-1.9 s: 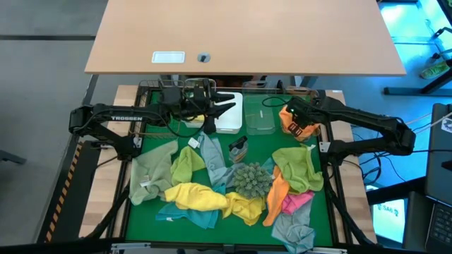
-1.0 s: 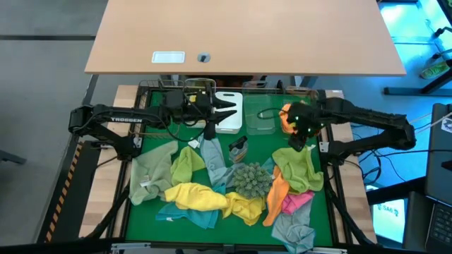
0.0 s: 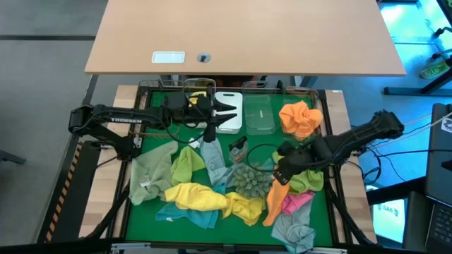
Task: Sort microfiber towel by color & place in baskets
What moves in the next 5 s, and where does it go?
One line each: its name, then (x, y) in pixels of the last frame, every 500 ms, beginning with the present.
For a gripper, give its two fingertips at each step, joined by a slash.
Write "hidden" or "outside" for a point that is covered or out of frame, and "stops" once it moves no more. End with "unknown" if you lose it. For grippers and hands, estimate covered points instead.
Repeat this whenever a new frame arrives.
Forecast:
lime green towel: (297, 169) (297, 169) (297, 169) (297, 169) (298, 168) (282, 150) (277, 129) (271, 117) (252, 115) (248, 115) (246, 116)
robot's left gripper: (235, 109)/(236, 115) (235, 110)/(236, 116) (235, 110)/(236, 116) (235, 110)/(236, 116) (233, 108)/(234, 114) (219, 110)/(219, 116) (211, 119)/(211, 125) (210, 124)/(209, 130) (221, 114)/(222, 121) (235, 103)/(239, 115) (239, 104)/(242, 111)
robot's right gripper: (279, 172)/(286, 166) (279, 172)/(287, 166) (280, 172)/(287, 166) (282, 169)/(284, 168) (284, 166)/(284, 166) (285, 142)/(285, 142) (291, 111)/(291, 111) (280, 93)/(280, 92) (262, 91)/(262, 91) (252, 94)/(252, 94) (248, 93)/(248, 93)

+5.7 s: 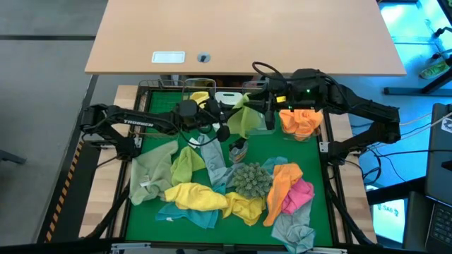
lime green towel: (244, 117) (216, 102) (183, 93) (165, 106) (162, 120) stops
robot's left gripper: (241, 107)/(241, 107) (214, 93)/(214, 93) (175, 74)/(175, 74) (162, 91)/(162, 91) (163, 107)/(163, 107) (161, 114)/(161, 114) (160, 112)/(163, 114) (160, 100)/(167, 104) (153, 104)/(160, 108) (154, 122)/(160, 125) (174, 129)/(177, 134)
robot's right gripper: (245, 103)/(246, 97) (256, 111)/(257, 104) (265, 119)/(267, 112) (266, 120)/(267, 113) (266, 120)/(268, 113) (266, 120)/(268, 113) (266, 120)/(268, 113) (266, 120)/(268, 113) (268, 121)/(270, 114) stops

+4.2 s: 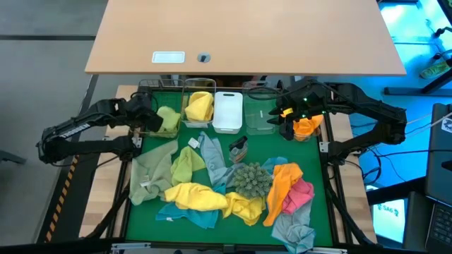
yellow towel: (196, 197) (196, 197) (196, 197) (196, 197) (196, 197) (196, 197) (196, 197) (199, 194) (200, 177) (203, 158) (207, 129)
teal towel: (193, 207) (193, 207) (193, 207) (193, 207) (193, 207) (193, 207) (193, 207) (193, 206) (194, 202) (196, 199) (196, 198)
robot's left gripper: (148, 116)/(155, 119) (162, 126)/(166, 130) (177, 136)/(179, 141) (191, 164)/(191, 171) (198, 180)/(198, 188) (199, 185)/(199, 193) (199, 189)/(199, 189) (204, 184)/(204, 184) (202, 162)/(202, 162) (204, 147)/(204, 147) (206, 108)/(206, 108)
robot's right gripper: (268, 121)/(270, 114) (268, 121)/(270, 114) (271, 125)/(273, 118) (272, 153)/(273, 146) (273, 162)/(273, 154) stops

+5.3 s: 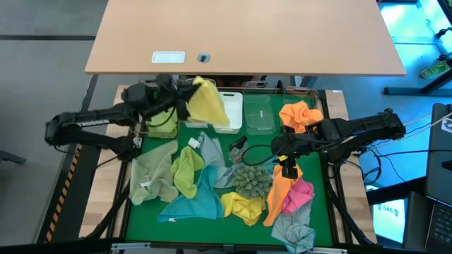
yellow towel: (207, 102) (199, 92) (198, 98) (200, 102) stops
robot's left gripper: (200, 83)/(200, 83) (192, 69)/(192, 69) (205, 81)/(205, 81) (210, 93)/(210, 93) (201, 99)/(201, 99) (199, 99)/(202, 102) (201, 92)/(206, 97) (202, 85)/(206, 91) (212, 93)/(216, 100) (217, 102)/(220, 109) (217, 103)/(220, 110)
robot's right gripper: (273, 162)/(273, 154) (273, 162)/(273, 154) (273, 162)/(273, 154) (273, 162)/(273, 154) (273, 162)/(273, 154) (273, 162)/(273, 154) (273, 162)/(273, 154) (275, 169)/(275, 161) (285, 171)/(285, 163) (283, 176)/(283, 169) (279, 178)/(277, 171)

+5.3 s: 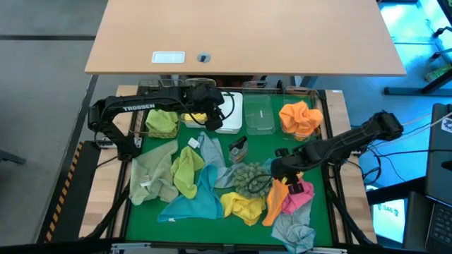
orange towel: (280, 193) (279, 193) (277, 194) (283, 160) (291, 116) (312, 106) (310, 101) (307, 94) (301, 104) (298, 111) (297, 116)
robot's left gripper: (217, 103)/(220, 110) (218, 103)/(220, 111) (216, 105)/(218, 113) (216, 125)/(217, 134) (219, 140)/(219, 150) stops
robot's right gripper: (281, 182)/(278, 175) (280, 181)/(280, 179) (282, 179)/(282, 179) (287, 153)/(287, 153) (307, 105)/(307, 105) (334, 82)/(334, 82) (320, 81)/(321, 81) (325, 68)/(326, 68) (317, 89)/(318, 89) (301, 111)/(301, 111) (294, 126)/(294, 126)

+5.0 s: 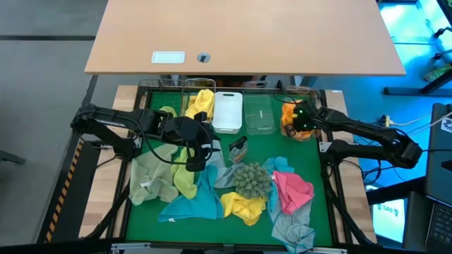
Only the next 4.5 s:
robot's left gripper: (219, 140)/(219, 150) (219, 141)/(219, 150) (201, 138)/(200, 147) (186, 143)/(186, 151) (185, 152)/(187, 158) (191, 155)/(193, 161) (198, 160)/(200, 166) (203, 165)/(205, 171) (208, 169)/(210, 173) (211, 171)/(211, 171)
robot's right gripper: (294, 126)/(294, 126) (289, 124)/(290, 123) (287, 124)/(291, 122) (285, 126)/(291, 123) (287, 123)/(293, 120) (290, 118)/(295, 115) stops

